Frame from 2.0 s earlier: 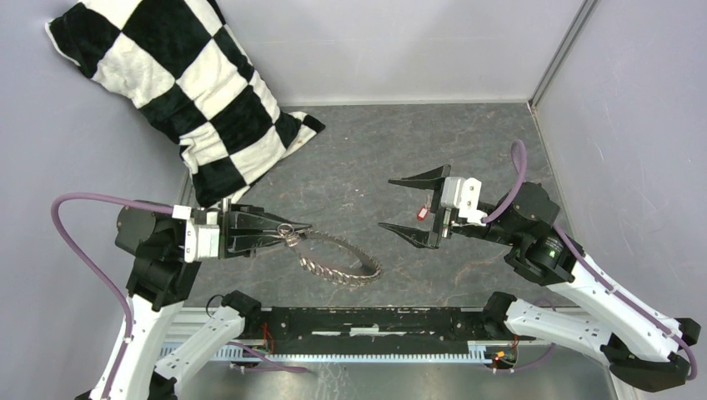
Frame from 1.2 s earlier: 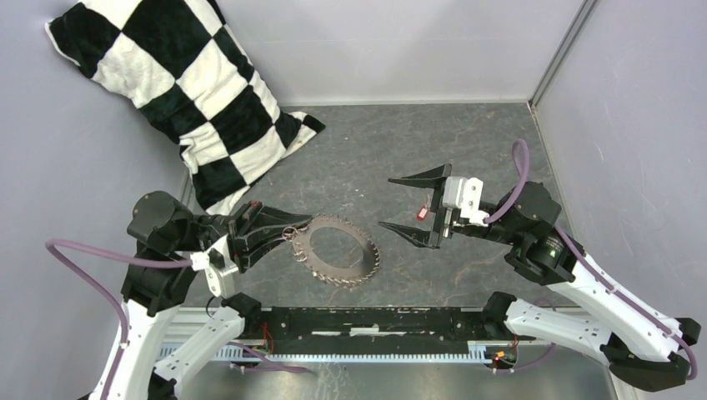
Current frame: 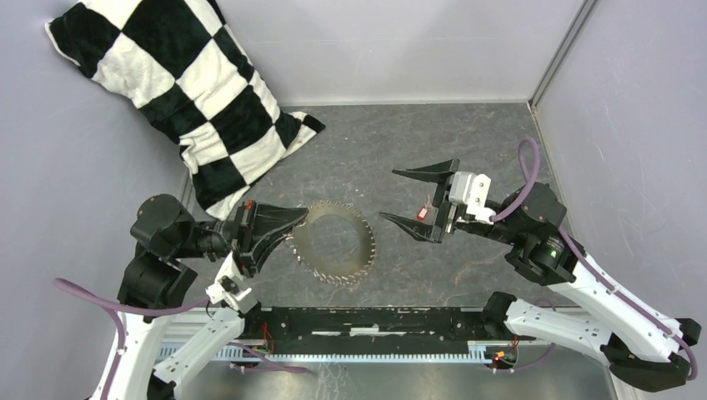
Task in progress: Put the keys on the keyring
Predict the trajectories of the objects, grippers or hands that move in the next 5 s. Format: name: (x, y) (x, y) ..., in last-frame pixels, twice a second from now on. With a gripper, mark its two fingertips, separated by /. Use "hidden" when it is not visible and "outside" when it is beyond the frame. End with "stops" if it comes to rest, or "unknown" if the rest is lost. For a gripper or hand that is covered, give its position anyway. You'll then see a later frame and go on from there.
metal ring disc with small keyrings: (334, 243) (331, 243) (329, 243) (332, 242) (339, 236) (347, 229) (348, 226) (350, 230) stops
robot's left gripper: (310, 213)/(310, 213) (309, 215)/(309, 215) (309, 215)/(309, 215) (313, 209)/(313, 209) (315, 222)/(315, 222) (317, 223)/(317, 223) (318, 224)/(318, 224) (320, 230)/(320, 230) (321, 236)/(321, 236) stops
robot's right gripper: (380, 210)/(393, 170) (379, 207)/(392, 167) (369, 210)/(378, 170) (363, 210)/(371, 171) (355, 208)/(361, 171) (347, 213)/(349, 184) (345, 209)/(350, 181) (344, 210)/(347, 186) (348, 213)/(351, 192) (346, 221)/(347, 205) (343, 215)/(344, 204)

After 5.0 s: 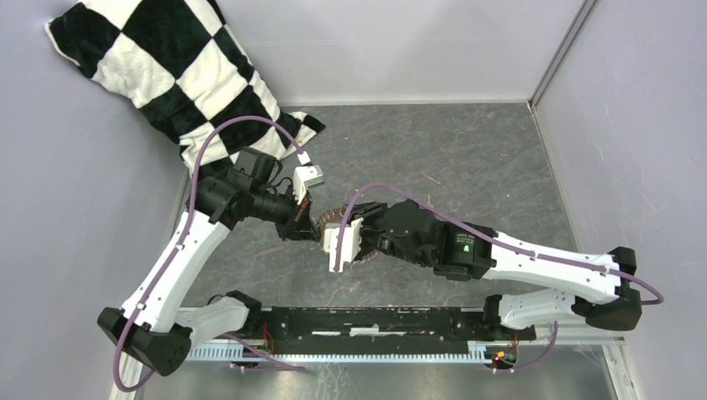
metal ring disc with small keyrings: (349, 234) (348, 234) (341, 243) (334, 257) (330, 265) stops
robot's left gripper: (320, 238)/(320, 238) (317, 237)/(317, 237) (314, 235)/(314, 235) (309, 224)/(314, 235) (304, 212)/(312, 234) (306, 220)/(314, 234) (303, 225)/(310, 239) (303, 224)/(310, 239) (301, 224)/(309, 238) (301, 223)/(308, 238) (314, 228)/(315, 249)
robot's right gripper: (344, 216)/(344, 204) (341, 209)/(342, 203) (338, 207)/(338, 207) (337, 211)/(337, 211) (351, 224)/(353, 218) (370, 241)/(378, 229) (367, 247)/(371, 230) (358, 253)/(358, 241) (353, 254)/(353, 252) (353, 248)/(353, 248) (337, 248)/(337, 248)

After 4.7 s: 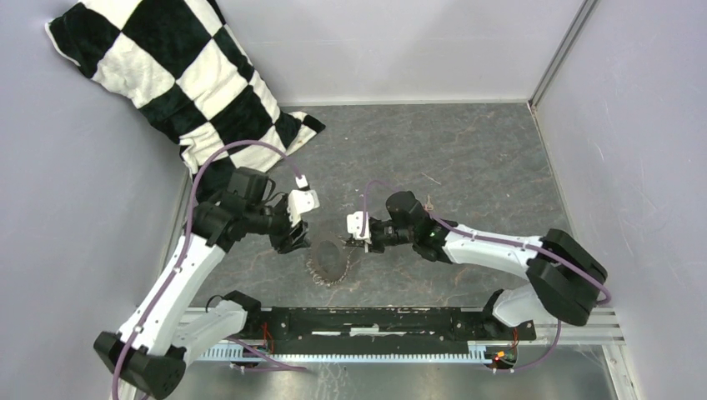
metal ring disc with small keyrings: (329, 260) (327, 265) (329, 264) (331, 259) (333, 261) (333, 260) (335, 260) (335, 251) (341, 240) (330, 251) (330, 246)
robot's left gripper: (305, 226)/(310, 244) (322, 234)/(321, 253) (330, 244)/(328, 253) (327, 242)/(326, 244) (322, 239)/(322, 244) (324, 239)/(323, 246) (323, 244)/(323, 249) (324, 244)/(324, 244) (326, 224)/(326, 224) (324, 234)/(324, 234) (319, 225)/(319, 225)
robot's right gripper: (346, 244)/(346, 244) (336, 251)/(336, 251) (331, 249)/(331, 249) (328, 245)/(328, 245) (328, 247)/(328, 247) (327, 248)/(327, 248) (328, 249)/(328, 249) (327, 248)/(327, 248) (335, 253)/(332, 224) (355, 216)/(362, 187) (352, 212)/(357, 188)

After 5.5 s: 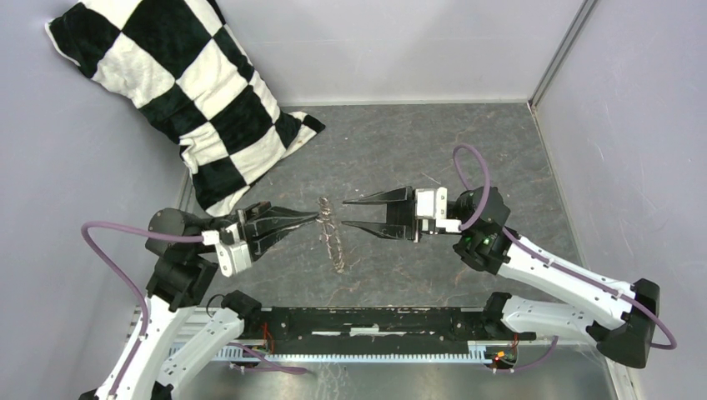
metal ring disc with small keyrings: (331, 234) (324, 224) (318, 216) (319, 219) (324, 224) (329, 225) (334, 224) (336, 220) (339, 220) (336, 219) (333, 219)
robot's left gripper: (320, 213)/(320, 213) (319, 196)/(319, 196) (319, 194)/(319, 194) (320, 194)/(320, 194) (324, 201)/(324, 201) (323, 209)/(323, 209) (331, 201)/(331, 201) stops
robot's right gripper: (343, 220)/(344, 202) (338, 212)/(339, 202) (329, 190)/(332, 176) (336, 216)/(338, 182) (334, 193)/(338, 176) (349, 185)/(355, 167) (351, 202)/(354, 185) (347, 212)/(349, 194) (341, 199)/(343, 186) (336, 201)/(338, 186) (332, 204)/(333, 193)

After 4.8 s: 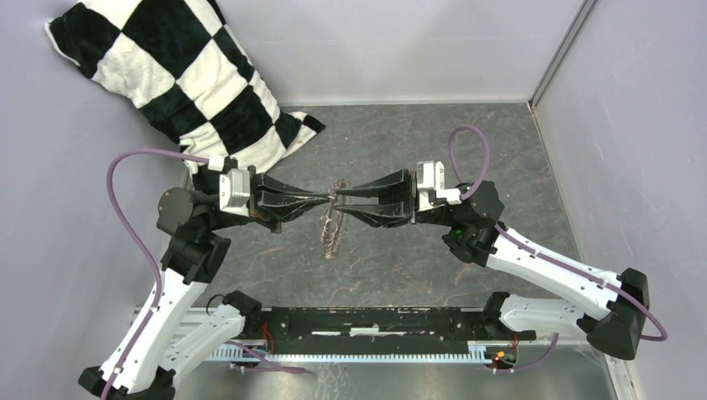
metal ring disc with small keyrings: (334, 219) (333, 219) (338, 229) (333, 244) (334, 248) (327, 248) (316, 244) (316, 242) (315, 241) (323, 244) (323, 243)
robot's left gripper: (331, 194)/(331, 194) (330, 199)/(330, 199) (331, 210)/(331, 215) (322, 209)/(323, 236) (319, 229)/(319, 244) (318, 234)/(317, 243) (314, 231)/(313, 238) (313, 231)/(312, 236) (313, 233)/(313, 233) (315, 232)/(315, 232) (323, 228)/(323, 228)
robot's right gripper: (335, 204)/(336, 191) (328, 202)/(328, 202) (330, 223)/(330, 223) (328, 236)/(328, 236) (327, 240)/(327, 240) (319, 242)/(319, 242) (312, 236)/(312, 236) (312, 235)/(312, 235) (312, 235)/(312, 235) (319, 235)/(318, 220) (350, 214)/(352, 195)

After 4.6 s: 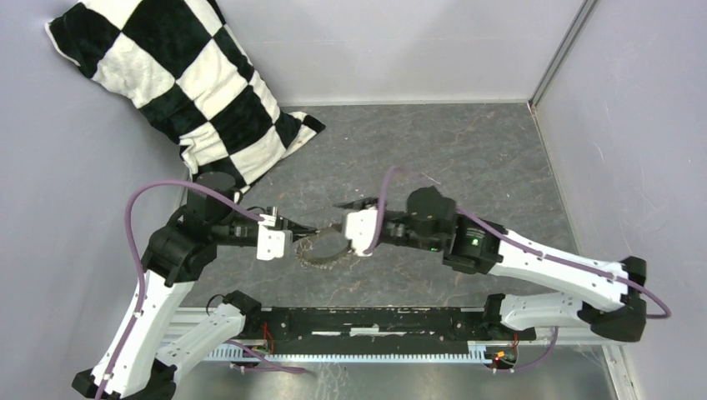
metal ring disc with small keyrings: (326, 245) (326, 242) (337, 237) (341, 229) (341, 233) (340, 230) (341, 231) (342, 232) (341, 232) (339, 231) (337, 235)
robot's left gripper: (318, 231)/(318, 231) (324, 227)/(324, 227) (334, 216)/(334, 216) (334, 208)/(334, 208) (334, 210)/(334, 210) (334, 209)/(334, 209) (333, 205)/(333, 205) (327, 207)/(326, 231) (332, 211)/(332, 217) (330, 213)/(327, 235) (318, 210)/(315, 228)
robot's right gripper: (333, 222)/(335, 204) (349, 214)/(351, 196) (352, 222)/(352, 207) (356, 214)/(358, 200) (349, 215)/(350, 201) (341, 211)/(341, 202) (334, 205)/(334, 205) (336, 205)/(336, 205) (337, 215)/(337, 215) stops

